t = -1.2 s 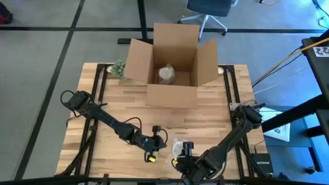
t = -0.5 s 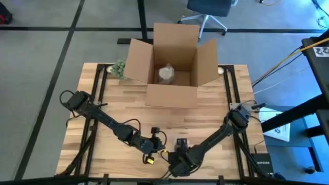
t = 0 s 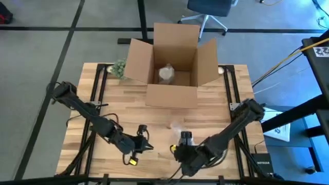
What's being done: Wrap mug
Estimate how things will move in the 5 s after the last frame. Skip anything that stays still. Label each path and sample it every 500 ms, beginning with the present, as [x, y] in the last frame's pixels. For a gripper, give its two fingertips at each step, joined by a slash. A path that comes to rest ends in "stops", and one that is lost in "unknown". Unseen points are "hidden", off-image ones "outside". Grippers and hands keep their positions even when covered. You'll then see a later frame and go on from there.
bubble-wrapped mug: [181, 139] [174, 107] [174, 61] [164, 68] [167, 67] hidden [169, 70] stops
left gripper: [154, 149]/[154, 147] [151, 137]/[151, 135] [155, 126]/[155, 124] [154, 125]/[154, 123] [154, 125]/[154, 123] [154, 125]/[154, 123] [155, 125]/[155, 123] [153, 125]/[153, 124] [147, 124]/[147, 122] [135, 118]/[135, 117] [136, 113]/[136, 111]
right gripper: [180, 143]/[186, 142] [175, 116]/[178, 110] [170, 66]/[173, 61] [160, 69]/[162, 65] [162, 68]/[164, 63] [165, 71]/[167, 65] [166, 71]/[169, 62] [173, 71]/[175, 63] [181, 89]/[181, 84] [189, 121]/[189, 119] [193, 115]/[193, 113]

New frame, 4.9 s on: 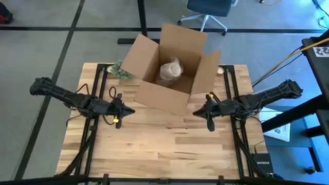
left gripper: [135, 112]/[135, 110] [137, 116]/[137, 114] [136, 111]/[136, 110] [136, 108]/[136, 106] [135, 105]/[135, 104] [131, 105]/[131, 104] [128, 105]/[128, 103] [128, 103]/[128, 101] stops
right gripper: [193, 115]/[193, 113] [195, 116]/[195, 115] [200, 115]/[200, 113] [203, 113]/[203, 111] stops

